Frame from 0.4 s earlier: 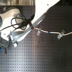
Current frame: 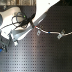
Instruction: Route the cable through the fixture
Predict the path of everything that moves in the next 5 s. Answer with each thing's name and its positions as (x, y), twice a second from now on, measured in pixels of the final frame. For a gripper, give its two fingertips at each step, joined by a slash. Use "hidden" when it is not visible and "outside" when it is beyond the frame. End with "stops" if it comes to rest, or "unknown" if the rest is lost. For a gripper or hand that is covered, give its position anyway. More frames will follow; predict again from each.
robot's right gripper: (15, 28)/(16, 27) (17, 24)/(18, 23) (19, 26)/(19, 25) (20, 29)/(20, 28) (20, 29)/(21, 28) (21, 28)/(21, 28) (20, 27)/(21, 27) (21, 26)/(21, 26) (21, 27)/(21, 27) (20, 27)/(21, 27) (22, 24)/(22, 25)

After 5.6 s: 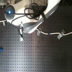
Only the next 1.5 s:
robot's right gripper: (22, 23)/(22, 23) (22, 23)/(23, 23) (22, 23)/(23, 23) (20, 21)/(21, 21)

